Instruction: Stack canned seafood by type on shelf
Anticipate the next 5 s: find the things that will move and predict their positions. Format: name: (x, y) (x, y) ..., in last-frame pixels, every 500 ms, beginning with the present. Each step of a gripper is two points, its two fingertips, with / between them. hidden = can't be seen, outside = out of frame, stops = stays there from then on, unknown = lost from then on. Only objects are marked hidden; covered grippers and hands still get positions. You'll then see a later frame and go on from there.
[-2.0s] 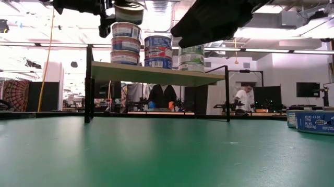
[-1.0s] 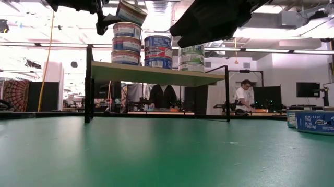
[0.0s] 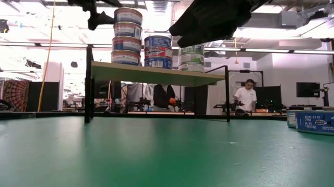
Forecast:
blue albacore tuna can: (325, 123) (325, 123) (325, 123) (325, 123) (325, 123) (258, 123) (258, 123) (244, 123) (129, 121) (123, 121) (122, 121)
robot's left gripper: (121, 20)/(123, 5) outside (91, 7)/outside (81, 43)/(57, 30) (95, 62)/(70, 58) (99, 50)/(72, 39) (110, 82)/(83, 76) (115, 89)/(94, 84) (110, 98)/(86, 94) (107, 85)/(84, 81) (95, 106)/(82, 111)
robot's right gripper: (173, 34)/(180, 45) (182, 48)/(187, 54) (209, 37)/(212, 47) (279, 80)/(280, 84) (321, 113)/(316, 106) (199, 63)/(204, 71) (289, 91)/(281, 87) (276, 119)/(272, 113) (212, 89)/(210, 94) (171, 122)/(177, 122) (155, 112)/(164, 115)

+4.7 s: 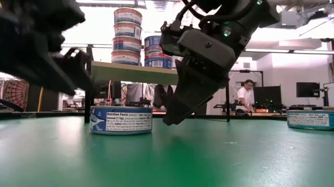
blue albacore tuna can: (121, 121) (123, 121) (123, 121) (121, 118) (118, 113) (115, 108) (101, 97) (95, 100) (105, 100) (138, 43) (164, 8)
robot's left gripper: (101, 89)/(80, 89) (100, 117)/(84, 123) (117, 102)/(103, 101) (106, 78)/(85, 73) (99, 120)/(82, 126) (106, 115)/(90, 117) (106, 118)/(89, 120) (106, 115)/(88, 114) (114, 107)/(105, 109) (133, 41)/(126, 38) outside
robot's right gripper: (168, 121)/(174, 121) (152, 108)/(161, 112) (147, 105)/(157, 110) (148, 87)/(157, 93) (166, 132)/(174, 131) (139, 116)/(151, 118) (110, 68)/(124, 78) (109, 73)/(122, 81) (127, 56)/(138, 67) (195, 48)/(202, 51) (223, 79)/(229, 74)

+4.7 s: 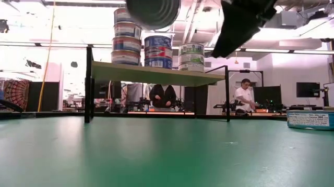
blue albacore tuna can: (153, 5) (171, 9) (167, 17) (163, 24) (162, 28) (161, 29) (159, 30) stops
robot's left gripper: outside outside/(174, 0) (171, 8)/(172, 14) (166, 20)/(166, 25) (166, 21)/(165, 27) (164, 25)/(163, 31) (163, 26)/(161, 35) (164, 23)/(162, 33) (164, 20)/(162, 30) (164, 16)/(162, 25) (170, 6)/outside
robot's right gripper: (214, 57)/(221, 56) (225, 84)/(231, 79) (224, 81)/(230, 76) (219, 79)/(226, 74) (217, 77)/(223, 74) (217, 77)/(223, 74) (215, 76)/(222, 73) (215, 76)/(221, 73) (214, 76)/(221, 73) (214, 77)/(221, 73) (229, 71)/(234, 68)

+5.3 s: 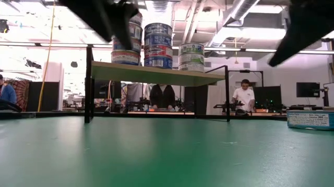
teal yellowfin tuna can: (312, 120) (312, 120) (312, 120) (270, 119) (183, 118) (171, 118) (153, 118) (135, 118) (132, 119) (133, 121) (133, 122)
robot's left gripper: (133, 45)/(117, 40) (117, 79)/(91, 79) (110, 104)/(90, 112) (106, 97)/(92, 106) (104, 88)/(92, 94) (114, 97)/(112, 102) (116, 112)/(112, 114) (114, 114)/(109, 117) (111, 119)/(102, 120) (112, 112)/(94, 112) (105, 111)/(84, 108)
robot's right gripper: (266, 65)/(268, 63) (296, 87)/(293, 80) (297, 91)/(294, 81) (288, 123)/(283, 113) (234, 97)/(235, 94) (211, 116)/(219, 106) (170, 115)/(176, 112) (167, 115)/(176, 110) (144, 116)/(151, 116) (137, 77)/(144, 86) (183, 93)/(185, 99)

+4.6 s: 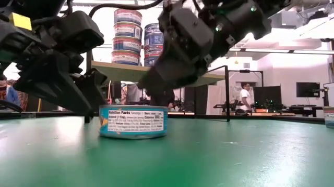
teal yellowfin tuna can: (134, 122) (133, 122) (117, 111) (141, 103) (186, 109) (198, 117) (211, 124) (186, 110) (170, 101) (227, 126) (237, 129)
robot's left gripper: (112, 111)/(95, 110) (105, 109)/(86, 105) (104, 111)/(87, 109) (107, 110)/(93, 109) (104, 109)/(86, 107) (134, 78)/(121, 69) (160, 119)/(153, 125) (152, 132)/(146, 139) (153, 133)/(145, 139) (137, 137)/(121, 143) (153, 108)/(129, 109)
robot's right gripper: (140, 83)/(147, 91) (190, 106)/(190, 110) (144, 112)/(149, 116) (101, 48)/(114, 62) (134, 63)/(143, 71) (284, 103)/(269, 102) (249, 137)/(239, 133) (189, 112)/(188, 112) (131, 45)/(141, 58) (171, 49)/(174, 59) (231, 99)/(227, 101)

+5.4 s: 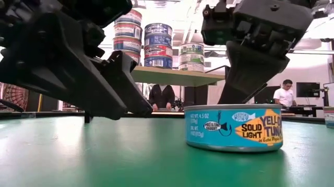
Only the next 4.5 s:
teal yellowfin tuna can: (233, 128) (218, 110) (197, 103) (200, 104) (202, 105) (202, 105) (202, 105) (204, 105) (205, 106) (219, 105)
robot's left gripper: (149, 109)/(124, 110) (153, 95)/(124, 90) (157, 86)/(143, 92) (159, 88)/(150, 96) (127, 43)/(102, 33) (79, 19)/(52, 2) (86, 27)/(68, 10) (82, 39)/(65, 22) (75, 42)/(55, 22) (64, 42)/(38, 17)
robot's right gripper: (220, 117)/(222, 118) (216, 119)/(216, 119) (214, 125)/(215, 125) (227, 88)/(228, 90) (223, 41)/(219, 50) (206, 34)/(194, 41) (202, 59)/(182, 61) (211, 86)/(182, 83) (212, 93)/(186, 90) (218, 102)/(194, 101)

